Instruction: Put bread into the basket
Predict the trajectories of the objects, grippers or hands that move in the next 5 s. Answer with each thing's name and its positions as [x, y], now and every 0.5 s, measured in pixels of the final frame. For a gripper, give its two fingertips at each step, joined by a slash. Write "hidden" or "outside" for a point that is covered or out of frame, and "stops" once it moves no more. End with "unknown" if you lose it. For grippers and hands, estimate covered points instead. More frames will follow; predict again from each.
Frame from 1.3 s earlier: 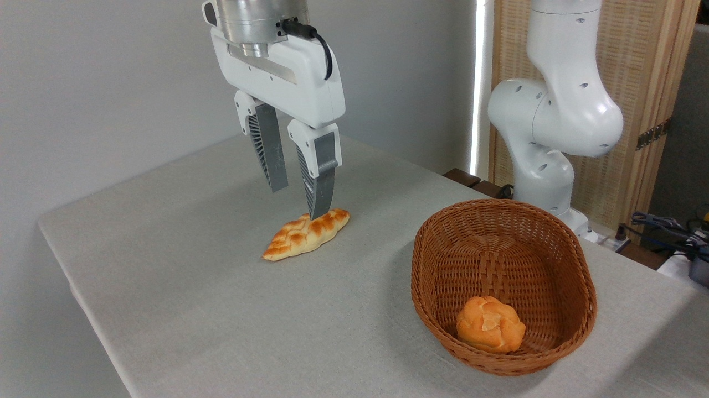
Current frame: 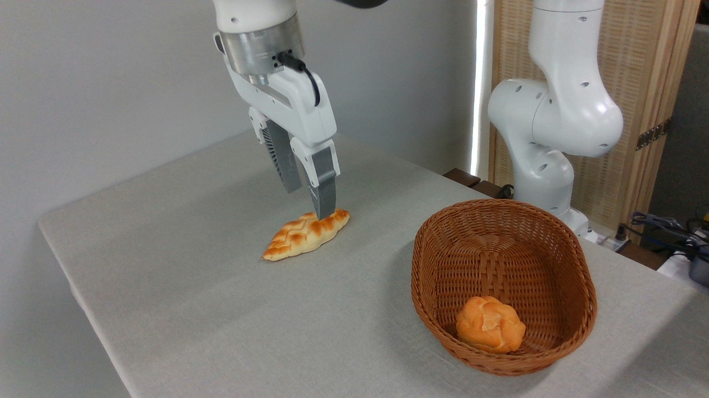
long braided bread: [306, 234] [306, 234] [306, 234] [306, 234] [306, 234] [306, 234] [305, 234] [329, 216] [397, 212] [462, 221] [487, 228]
robot gripper: [294, 191]/[326, 217] [294, 201]/[323, 226] [294, 211]/[320, 236] [295, 216]/[320, 241] [296, 220]/[321, 244] [297, 223]/[321, 246] [303, 230]/[315, 240] [328, 213]/[336, 221] [395, 212]/[401, 221] [460, 220]/[460, 234] [487, 228]/[485, 245]

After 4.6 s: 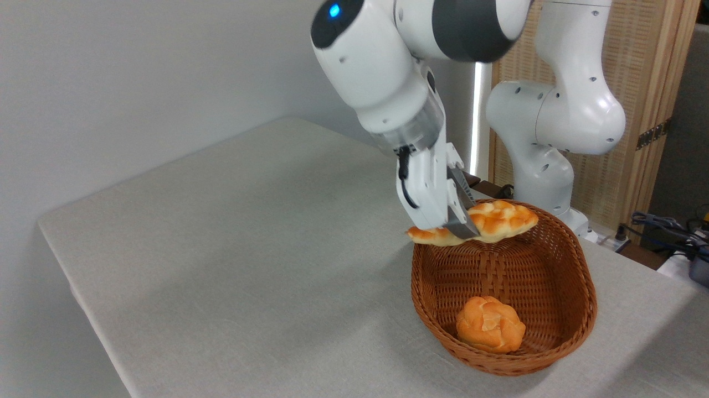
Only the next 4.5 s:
long braided bread: [474, 223] [491, 229] [494, 230] [491, 261] [491, 269] stops
robot gripper: [472, 222]/[471, 237] [490, 230]/[488, 247] [495, 226]/[491, 251] [488, 210]/[485, 255] [388, 177]/[406, 217] [291, 173]/[326, 205] [263, 181]/[302, 209] [270, 182]/[308, 208] stops

